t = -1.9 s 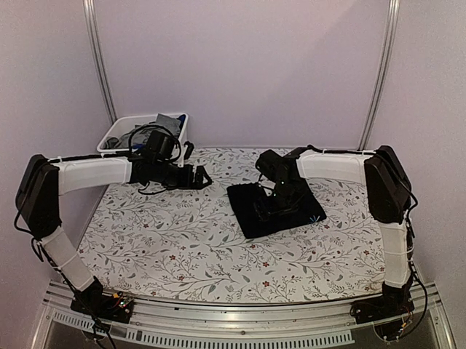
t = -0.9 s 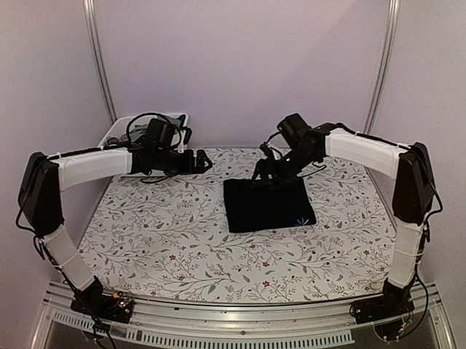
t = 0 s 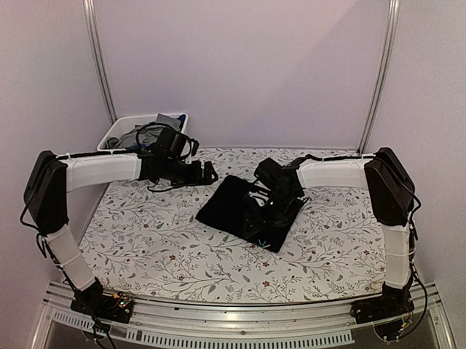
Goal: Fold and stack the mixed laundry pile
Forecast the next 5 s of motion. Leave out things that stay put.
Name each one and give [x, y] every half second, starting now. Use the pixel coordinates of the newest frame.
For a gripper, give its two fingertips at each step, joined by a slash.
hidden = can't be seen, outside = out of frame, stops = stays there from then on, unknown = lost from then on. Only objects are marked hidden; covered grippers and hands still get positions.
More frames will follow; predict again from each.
folded black t-shirt: [250, 212] [250, 212] [206, 215] [160, 211] [139, 210] [133, 210] stops
grey button-up shirt: [149, 134] [149, 134] [149, 134] [149, 134] [149, 134] [149, 134] [149, 134] [149, 134] [148, 134] [145, 118] [167, 94]
robot's left gripper: [194, 182]/[218, 178] [250, 206]/[272, 217] [211, 213]/[236, 219] [148, 212]/[172, 212] [134, 207]/[155, 209] [128, 170]/[151, 175] [124, 102]/[149, 102] [125, 136]/[147, 135] [132, 141]/[135, 140] [135, 91]/[136, 91] [184, 28]/[184, 28]
robot's right gripper: [246, 235]/[265, 233] [298, 191]/[318, 195] [302, 195]/[322, 200] [298, 196]/[317, 201] [297, 188]/[316, 194] [292, 179]/[311, 184] [296, 168]/[316, 174] [309, 154]/[333, 158] [325, 133]/[351, 140] [322, 136]/[347, 143] [313, 123]/[334, 130]

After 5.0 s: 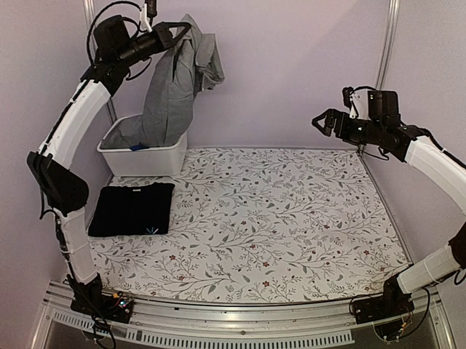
grey button-up shirt: [170, 92] [243, 113] [239, 140] [247, 175] [256, 211] [257, 217] [257, 217] [253, 207] [255, 211] [255, 210] [254, 206]
robot's left gripper: [188, 26]/[189, 26] outside [234, 22]/[235, 22] [266, 91]/[267, 92] [217, 165]/[232, 178] [188, 193]/[207, 200] [197, 197]/[204, 196] [215, 142]/[215, 142] [256, 120]/[256, 120] [254, 113]/[254, 113] [246, 105]/[247, 105]
robot's right gripper: [312, 122]/[333, 130] [307, 124]/[326, 131] [307, 126]/[326, 133] [304, 130]/[319, 132] [305, 151]/[321, 152] [278, 214]/[294, 211] [270, 227]/[288, 220] [275, 219]/[295, 212] [280, 208]/[300, 198] [271, 229]/[291, 216] [283, 221]/[283, 221]

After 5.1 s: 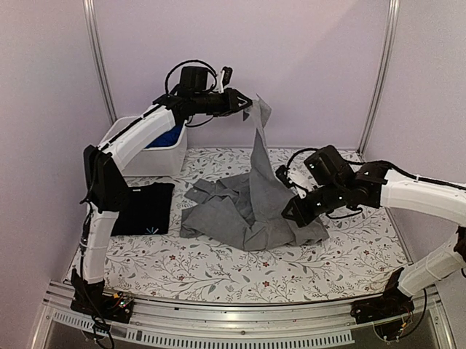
grey button-up shirt: [253, 205] [265, 202] [274, 200] [278, 207] [275, 210] [274, 210] [275, 208] [278, 210] [278, 211] [278, 207] [278, 176]
robot's left gripper: [245, 105]/[250, 103] [195, 179]/[214, 178] [176, 205]/[195, 210] [194, 202]/[203, 203] [205, 209]/[211, 210] [202, 220]/[203, 220] [196, 195]/[196, 195] [204, 238]/[204, 238] [198, 221]/[202, 226] [205, 215]/[207, 218] [197, 146]/[197, 147]
robot's right gripper: [283, 215]/[284, 215] [324, 164]/[324, 164] [328, 159]/[328, 159] [338, 189]/[339, 189] [338, 197]/[338, 197] [337, 196]/[338, 196] [337, 188]/[338, 188] [345, 189]/[346, 189] [343, 191]/[344, 191] [343, 191]/[343, 191] [346, 140]/[347, 140]

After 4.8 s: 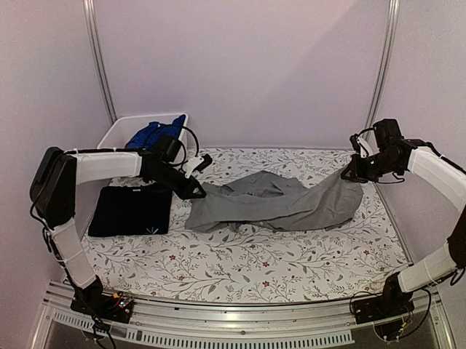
grey button-up shirt: [278, 203] [279, 119] [290, 102] [286, 166] [281, 120] [293, 120] [287, 154] [290, 155] [276, 174] [260, 196] [258, 203]
robot's left gripper: [204, 194]/[204, 195] [187, 71]/[187, 71] [160, 33]/[160, 33] [193, 87]/[193, 87] [201, 68]/[202, 68] [196, 66]/[196, 66] [203, 150]/[203, 150] [196, 145]/[196, 145] [179, 171]/[184, 177] [191, 183]/[199, 190] [210, 198]/[217, 205]
robot's right gripper: [342, 176]/[343, 176] [360, 66]/[360, 66] [396, 27]/[396, 27] [361, 86]/[361, 86] [346, 46]/[346, 47] [351, 50]/[351, 50] [333, 127]/[334, 127] [339, 98]/[340, 98] [338, 155]/[345, 156] [319, 171]/[328, 176] [304, 195]/[311, 197]

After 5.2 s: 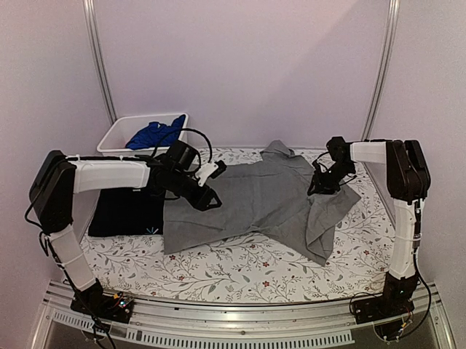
grey button-up shirt: [260, 203] [285, 198] [281, 196] [271, 195] [267, 195] [269, 188] [265, 198] [261, 207] [261, 207] [263, 211] [266, 214]
robot's left gripper: [213, 199]/[221, 206] [229, 211]/[236, 218] [207, 206]/[215, 212] [190, 190]/[198, 194] [190, 187]/[200, 192] [188, 180]/[199, 185] [186, 180]/[197, 185] [188, 188]/[199, 193] [198, 206]/[208, 213] [197, 229]/[205, 238] [191, 228]/[199, 237]
robot's right gripper: [310, 194]/[317, 196] [328, 167]/[340, 171] [361, 166]/[380, 178] [357, 179]/[372, 188] [351, 185]/[355, 186] [316, 129]/[316, 129] [259, 232]/[260, 231] [286, 175]/[298, 173] [303, 204]/[318, 207] [315, 222]/[330, 225] [320, 212]/[335, 217]

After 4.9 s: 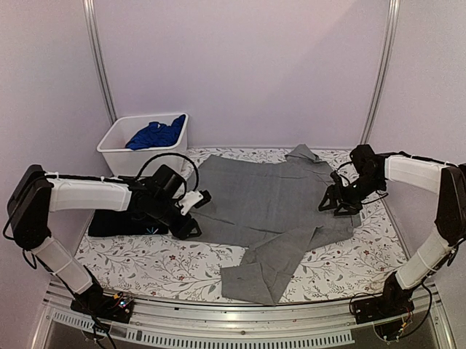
grey button-up shirt: [266, 214] [266, 214] [266, 214] [266, 214] [267, 213] [268, 214] [269, 213] [274, 210] [274, 198] stops
robot's left gripper: [193, 225]/[201, 235] [233, 217]/[239, 228] [222, 229]/[230, 238] [182, 219]/[194, 222] [165, 234]/[177, 231] [171, 246]/[179, 242] [174, 236]/[178, 234] [172, 229]/[172, 229] [181, 200]/[181, 200] [186, 201]/[187, 201] [178, 192]/[193, 185]
robot's right gripper: [319, 209]/[334, 214] [319, 219]/[332, 227] [304, 258]/[315, 265] [293, 258]/[299, 262] [305, 250]/[306, 250] [315, 255]/[315, 256] [319, 251]/[320, 252] [336, 228]/[336, 228] [344, 190]/[344, 191] [338, 182]/[338, 183] [333, 175]/[345, 184]

